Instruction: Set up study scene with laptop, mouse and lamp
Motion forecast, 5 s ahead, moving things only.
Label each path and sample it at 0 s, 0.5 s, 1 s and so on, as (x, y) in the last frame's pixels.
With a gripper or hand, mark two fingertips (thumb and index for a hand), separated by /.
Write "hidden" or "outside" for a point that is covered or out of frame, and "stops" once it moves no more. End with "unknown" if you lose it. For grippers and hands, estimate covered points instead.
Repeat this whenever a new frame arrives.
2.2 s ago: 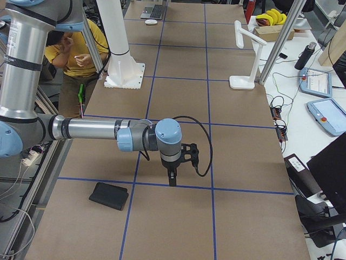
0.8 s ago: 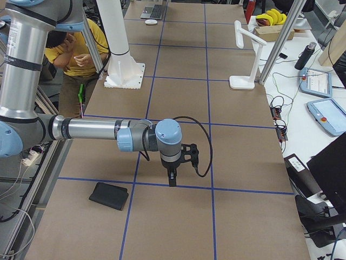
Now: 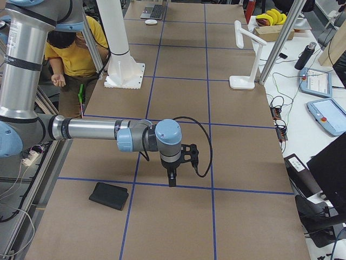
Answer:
grey laptop: (155, 11) (155, 11) (155, 11) (155, 11) (157, 11) (160, 11) (168, 12) (179, 12) (188, 14) (196, 17) (200, 31)
green-handled reacher tool: (83, 125) (83, 125) (83, 125) (83, 125) (83, 125) (83, 125) (82, 125) (80, 125) (78, 126) (77, 129) (77, 130)
hand on the left: (65, 83)/(61, 86) (69, 86)/(66, 89) (74, 88)/(71, 92) (80, 90)/(76, 98) (83, 92)/(77, 100) (83, 93)/(77, 101) (82, 93)/(76, 101) (78, 92)/(73, 100) (77, 94)/(73, 101) (79, 97)/(74, 103) (78, 98)/(74, 104)
hand on the right: (79, 37)/(76, 38) (79, 36)/(76, 37) (79, 36)/(76, 36) (79, 36)/(77, 36) (79, 36)/(76, 36) (79, 36)/(76, 35) (78, 50)/(76, 52) (77, 78)/(77, 82) (78, 90)/(78, 96) (79, 94)/(79, 101) (78, 93)/(79, 103)
robot's left gripper: outside outside outside outside outside outside outside outside outside outside (212, 7)/(212, 7)

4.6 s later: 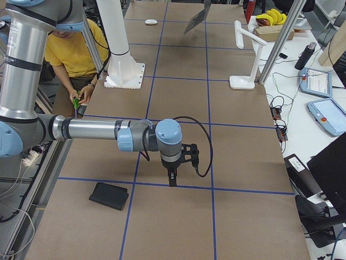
grey laptop: (199, 18) (201, 37) (202, 51) (205, 56) (207, 61) stops
robot's left gripper: outside (212, 11)/(212, 11) (212, 25)/(212, 25) (215, 35)/(215, 35) (219, 44)/(219, 44) (219, 46)/(220, 46) (216, 44)/(224, 43) (213, 27)/(225, 25) (206, 10)/(215, 10) (198, 2)/(202, 5) outside/(195, 1)
robot's right gripper: (172, 165)/(173, 184) (172, 165)/(173, 184) (172, 165)/(173, 184) (172, 165)/(173, 184) (172, 165)/(173, 183) (172, 164)/(173, 183) (172, 164)/(173, 183) (172, 164)/(173, 183) (172, 161)/(174, 180) (172, 160)/(174, 179) (168, 170)/(169, 191)

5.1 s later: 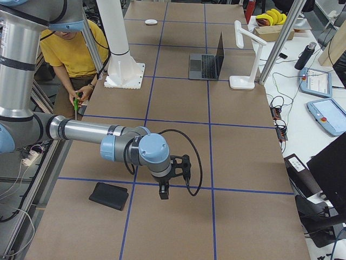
green-handled reacher tool: (76, 132) (77, 133) (74, 134) (70, 136) (64, 139) (58, 141) (66, 140) stops
hand on the left: (78, 98)/(74, 105) (78, 98)/(74, 105) (78, 97)/(73, 104) (78, 96)/(72, 103) (76, 95)/(70, 101) stops
hand on the right: (77, 92)/(78, 102) (77, 92)/(78, 102) (76, 92)/(78, 101) (76, 92)/(77, 100) (76, 91)/(75, 99) stops
robot's left gripper: outside/(194, 1) outside outside outside stops
robot's right gripper: (167, 172)/(167, 193) (145, 190)/(140, 211) (137, 199)/(126, 219) (150, 186)/(131, 197) (149, 183)/(129, 186) (134, 192)/(114, 191) (127, 197)/(109, 193) (126, 202)/(109, 198) (123, 206)/(107, 201) (125, 207)/(110, 202) (124, 205)/(111, 202)

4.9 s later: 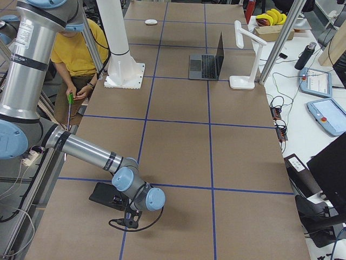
black mouse pad: (109, 196) (108, 196) (112, 193) (123, 184) (145, 165) (171, 144) (192, 124) (194, 110) (197, 96) (199, 92) (200, 92)
green-handled reacher tool: (68, 140) (68, 140) (63, 141) (47, 145) stops
hand on the left: (75, 96)/(68, 100) (75, 97)/(68, 100) (72, 98)/(65, 101) (63, 100)/(56, 102) stops
hand on the right: (77, 93)/(75, 98) (77, 93)/(75, 98) (78, 94)/(77, 99) (79, 95)/(81, 99) stops
robot's right gripper: (124, 205)/(111, 202) (121, 204)/(114, 202) (120, 202)/(117, 202) (130, 188)/(130, 188) (156, 164)/(156, 164) (185, 136)/(185, 136) (194, 108)/(194, 108) (195, 93)/(195, 93) (197, 81)/(197, 81) (203, 88)/(203, 88) (208, 86)/(208, 86)

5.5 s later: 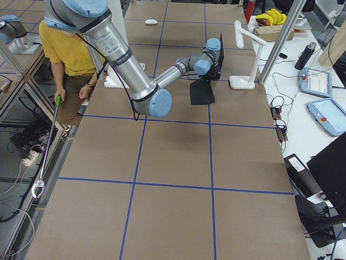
green-handled reacher tool: (48, 146) (49, 147) (49, 147) (50, 147) (55, 147) (58, 146) stops
hand on the right: (79, 94)/(81, 99) (79, 94)/(81, 99) (79, 94)/(81, 99) (79, 94)/(81, 99) outside outside outside (85, 84)/(89, 88) (94, 61)/(97, 62) (100, 43)/(102, 42) (100, 41)/(102, 40)
robot's left gripper: outside outside outside outside outside outside (170, 4)/(169, 8) (161, 8)/(161, 13) (157, 13)/(156, 17) (152, 20)/(152, 25) (149, 19)/(149, 24)
robot's right gripper: (209, 84)/(209, 84) (210, 84)/(210, 84) (215, 81)/(204, 82) (215, 81)/(202, 87) (208, 97)/(200, 107) (198, 124)/(196, 138) (187, 136)/(186, 151) stops

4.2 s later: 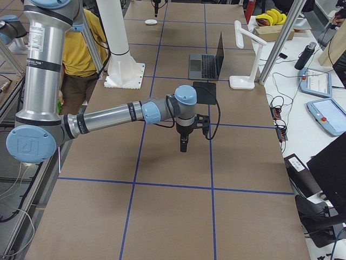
white computer mouse: (151, 22) (151, 22) (151, 22) (151, 22) (151, 22) (151, 21) (150, 19) (149, 17) (150, 18) (156, 25) (164, 37)
hand on the right: (101, 43)/(103, 42) (100, 42)/(102, 41) (99, 41)/(101, 40) (95, 48)/(96, 48) (89, 62)/(88, 65) (85, 71)/(82, 75) (85, 70)/(82, 75) (86, 69)/(83, 75) stops
robot's left gripper: (155, 16)/(155, 21) (150, 20)/(149, 25) (149, 19)/(149, 24) (149, 20)/(149, 25) (150, 21)/(149, 26) (149, 23)/(149, 26) (149, 20)/(148, 23) (146, 17)/(145, 20) (147, 19)/(146, 22) (155, 28)/(154, 31) (163, 39)/(162, 41)

